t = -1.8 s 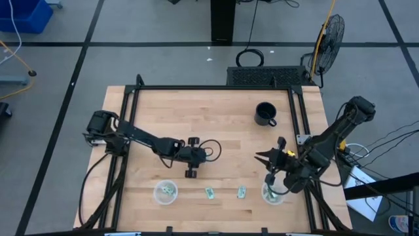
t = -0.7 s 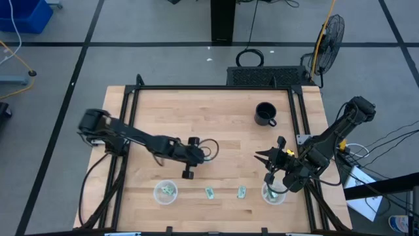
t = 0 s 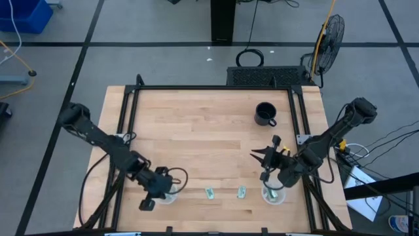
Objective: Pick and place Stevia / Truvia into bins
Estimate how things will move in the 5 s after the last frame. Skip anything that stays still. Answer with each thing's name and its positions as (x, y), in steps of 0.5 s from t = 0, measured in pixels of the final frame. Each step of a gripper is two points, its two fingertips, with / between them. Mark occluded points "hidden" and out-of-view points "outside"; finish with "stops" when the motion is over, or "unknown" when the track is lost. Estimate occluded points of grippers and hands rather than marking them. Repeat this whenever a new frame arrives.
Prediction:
green sweetener packet: (172, 189) (172, 192) (170, 193) (167, 194) stops
green sweetener packet: (209, 193) (209, 193) (209, 193) (209, 193) (209, 193) (210, 192) (212, 187) (216, 177) (210, 172) (170, 190) (171, 190)
robot's left gripper: (165, 198)/(165, 198) (164, 196)/(164, 196) (165, 193)/(165, 197) (175, 185)/(175, 189) (199, 176)/(199, 180) (210, 186)/(209, 190) (212, 186)/(210, 189) (213, 175)/(212, 175) (211, 169)/(211, 169) (169, 187)/(169, 187) (165, 186)/(165, 186)
robot's right gripper: (251, 153)/(252, 151) (239, 145)/(239, 142) (235, 147)/(235, 144) (228, 160)/(227, 153) (231, 169)/(230, 162) (236, 180)/(235, 174) (236, 180)/(235, 174) (236, 180)/(234, 174) (234, 176)/(233, 170) (234, 176)/(233, 170) (230, 180)/(228, 172)

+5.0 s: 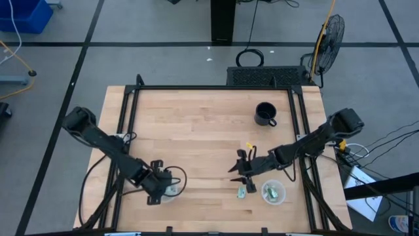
green sweetener packet: (242, 191) (242, 191) (242, 191) (246, 192) (255, 192) (263, 193) (268, 193) (271, 191) (272, 193) stops
robot's left gripper: (165, 186)/(165, 186) (168, 186)/(168, 188) (170, 191)/(170, 193) (178, 179)/(178, 180) (184, 166)/(184, 167) (194, 143)/(194, 145) (196, 132)/(196, 134) (197, 128)/(197, 130) (197, 129)/(197, 130) (196, 134)/(196, 135) (189, 128)/(189, 129)
robot's right gripper: (230, 180)/(228, 172) (237, 186)/(235, 178) (244, 192)/(243, 184) (243, 191)/(241, 185) (241, 190)/(241, 189) (252, 185)/(252, 185) (275, 194)/(275, 194) (275, 194)/(276, 191) (272, 195)/(272, 192) (259, 168)/(259, 163) (264, 161)/(264, 157)

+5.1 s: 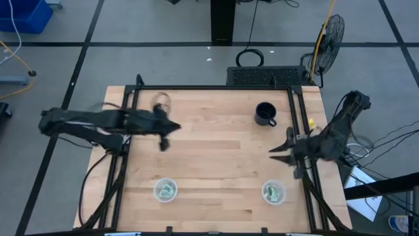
robot's left gripper: (182, 125)/(182, 126) (154, 123)/(154, 125) (155, 126)/(155, 128) (161, 125)/(161, 126) (162, 126)/(162, 127) (166, 134)/(166, 135) (165, 129)/(165, 131) stops
robot's right gripper: (270, 157)/(269, 152) (276, 157)/(275, 152) (277, 150)/(276, 145) (273, 137)/(273, 133) (270, 136)/(271, 132) (266, 142)/(266, 138) (264, 149)/(264, 145) stops

